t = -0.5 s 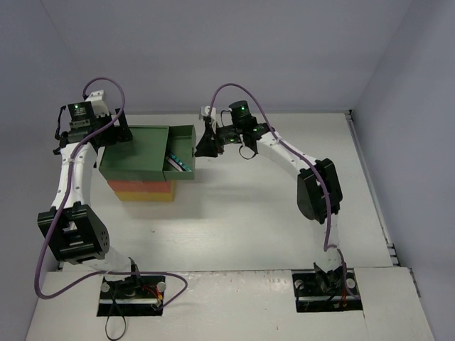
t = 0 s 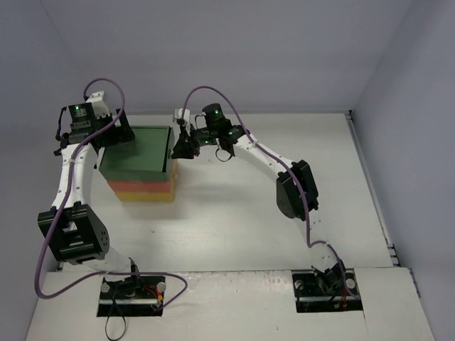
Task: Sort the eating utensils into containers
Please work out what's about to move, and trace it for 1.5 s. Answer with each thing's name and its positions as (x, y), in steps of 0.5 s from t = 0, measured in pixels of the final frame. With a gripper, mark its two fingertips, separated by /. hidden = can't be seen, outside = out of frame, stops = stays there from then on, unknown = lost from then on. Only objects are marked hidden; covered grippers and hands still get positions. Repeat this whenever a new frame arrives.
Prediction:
robot's left gripper: (112, 139)/(133, 134) (111, 139)/(132, 134) (90, 121)/(115, 116) (71, 162)/(105, 159)
robot's right gripper: (171, 156)/(171, 154) (167, 156)/(168, 150) (224, 115)/(238, 103) (322, 135)/(357, 135)

